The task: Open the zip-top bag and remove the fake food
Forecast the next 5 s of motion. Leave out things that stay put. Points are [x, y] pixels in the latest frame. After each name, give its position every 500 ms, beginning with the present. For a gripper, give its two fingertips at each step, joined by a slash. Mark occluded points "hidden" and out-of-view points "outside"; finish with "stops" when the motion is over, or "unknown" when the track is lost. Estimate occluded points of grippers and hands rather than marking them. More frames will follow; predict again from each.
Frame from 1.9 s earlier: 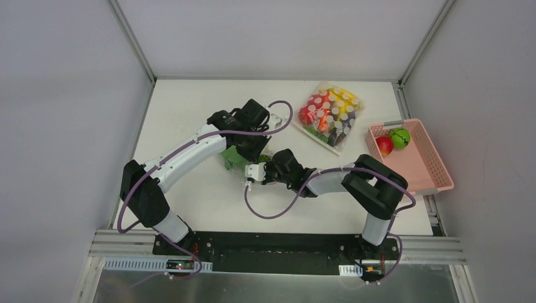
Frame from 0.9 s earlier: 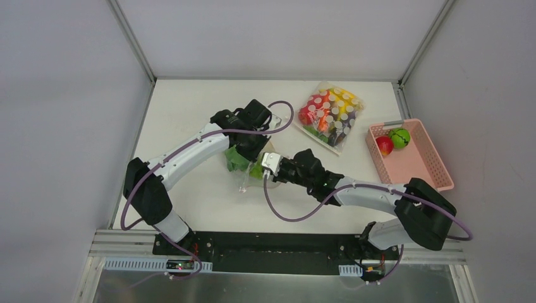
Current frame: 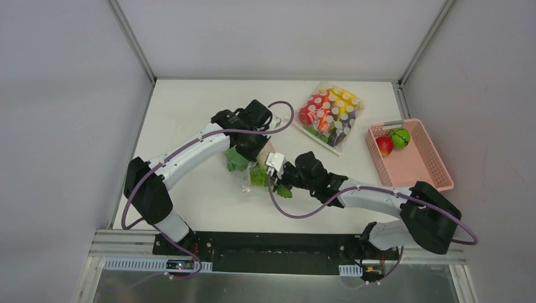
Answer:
green grape bunch: [260, 176] [259, 176] [257, 176] [258, 176] [260, 175] [260, 173] [263, 170] [295, 152] [346, 131] hidden hidden
robot's right gripper: [269, 175]/[269, 175] [263, 179]/[268, 166] [256, 173]/[262, 159] [265, 182]/[269, 172] [267, 184]/[272, 173] [266, 173]/[267, 171] [272, 173]/[273, 171] [292, 161]/[294, 159] [364, 139]/[366, 139] [405, 146]/[407, 148] [397, 151]/[400, 156]

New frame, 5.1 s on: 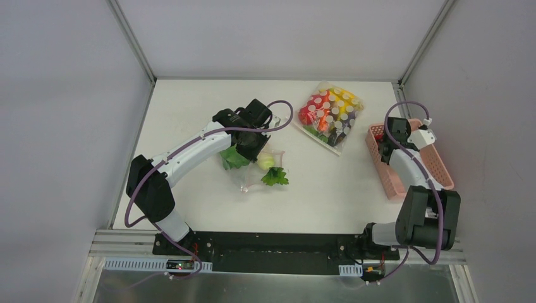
white radish with green leaves: [267, 159] [267, 159] [267, 159] [267, 159] [266, 159] [266, 159] [266, 159] [265, 159] [268, 161] [279, 159] [317, 145]
robot's right gripper: [392, 148]/[396, 155] [385, 139]/[397, 158] [334, 135]/[353, 144] [276, 169]/[292, 161] [264, 172]/[276, 162] [265, 172]/[276, 164] [269, 175]/[282, 168] [271, 177]/[278, 174] [276, 174]/[276, 174] [285, 166]/[285, 166] [317, 132]/[317, 132]

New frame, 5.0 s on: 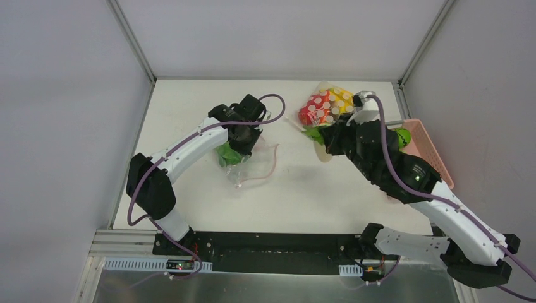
white radish with green leaves: [321, 143] [396, 124] [423, 141] [425, 149] hidden hidden hidden [420, 156] stops
robot's left gripper: [246, 155]/[247, 155] [246, 155]/[247, 155] [247, 154]/[247, 154] [247, 154]/[247, 154] [247, 154]/[247, 154] [247, 154]/[247, 154] [248, 155]/[248, 155] [248, 155]/[249, 155] [248, 155]/[249, 156] [252, 156]/[253, 156] [259, 158]/[260, 158]
robot's right gripper: [323, 128]/[323, 128] [394, 114]/[394, 114] [427, 130]/[427, 130] [423, 134]/[423, 134] [405, 131]/[419, 142] [390, 126]/[409, 141] [394, 138]/[410, 155] [397, 130]/[413, 147] [335, 120]/[353, 131] [285, 147]/[293, 150] [263, 162]/[270, 164]

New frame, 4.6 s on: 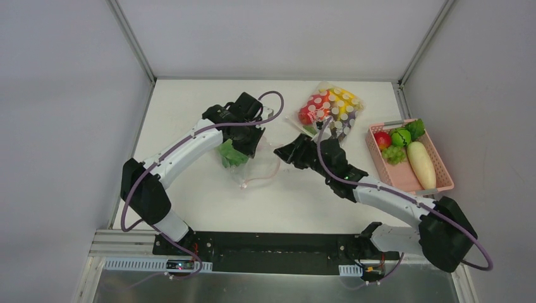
green lettuce head: [233, 150] [233, 157] [233, 164] [232, 167] [234, 167] [238, 167] [246, 167] [252, 167] [256, 167] [261, 167] [269, 168]
brown berry cluster on twigs: hidden hidden hidden hidden hidden hidden [240, 159] [242, 159] [246, 159] stops
robot's left gripper: [254, 156]/[254, 156] [263, 158]/[263, 158] [269, 161]/[269, 161] [236, 145]/[254, 151] [191, 163]/[212, 152] [208, 163]/[224, 153] [205, 165]/[221, 155] [208, 165]/[224, 156] [218, 169]/[227, 161] [222, 165]/[222, 165] [212, 164]/[212, 164]
robot's right gripper: [275, 151]/[283, 153] [259, 160]/[268, 162] [247, 159]/[260, 160] [249, 169]/[262, 169] [249, 168]/[260, 167] [246, 167]/[255, 167] [257, 167]/[257, 167] [262, 164]/[262, 164] [263, 166]/[263, 166] [266, 166]/[266, 166] [276, 164]/[276, 164]

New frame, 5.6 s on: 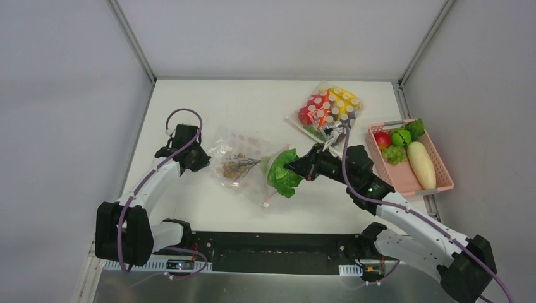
green lettuce head: [283, 172] [301, 167] [344, 160] [396, 158] [428, 165] [420, 174] stops
robot's left gripper: [206, 162]/[207, 162] [202, 155]/[202, 155] [193, 156]/[207, 148] [184, 147]/[205, 142] [182, 153]/[204, 149] [182, 153]/[204, 149] [182, 153]/[204, 149] [182, 154]/[204, 149] [184, 157]/[206, 152] [193, 141]/[212, 137] [201, 150]/[215, 148]
robot's right gripper: [285, 164]/[285, 164] [304, 157]/[304, 157] [364, 140]/[364, 140] [414, 138]/[414, 138] [419, 154]/[419, 154] [420, 167]/[420, 167] [416, 172]/[417, 174] [410, 143]/[418, 160] [334, 133]/[344, 138] [297, 157]/[302, 158] [279, 161]/[281, 161]

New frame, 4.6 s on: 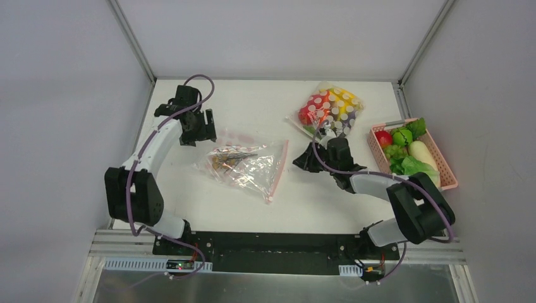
clear zip-top bag: [245, 163] [243, 163] [242, 161] [243, 157] [245, 156] [247, 156] [248, 159] [239, 154] [237, 147] [244, 148] [245, 151]
brown berry cluster on twigs: [230, 160] [230, 160] [229, 158] [230, 157] [234, 157] [236, 157] [240, 162] [254, 163] [274, 147] [285, 144] [283, 148]
robot's left gripper: [196, 143]/[214, 139] [202, 152]/[215, 150] [206, 154]/[217, 153] [212, 156]/[221, 155] [219, 158]/[226, 158] [223, 159]/[227, 159] [223, 157]/[224, 157] [212, 149]/[213, 149] [209, 148]/[209, 148] [212, 149]/[213, 149] [214, 151]/[215, 151]
robot's right gripper: [293, 161]/[297, 161] [273, 160]/[275, 160] [255, 157]/[260, 156] [251, 146]/[260, 144] [243, 141]/[250, 141] [243, 143]/[245, 143] [251, 148]/[251, 148] [266, 150]/[266, 150] [289, 141]/[289, 141] [316, 128]/[316, 128] [297, 130]/[312, 129]

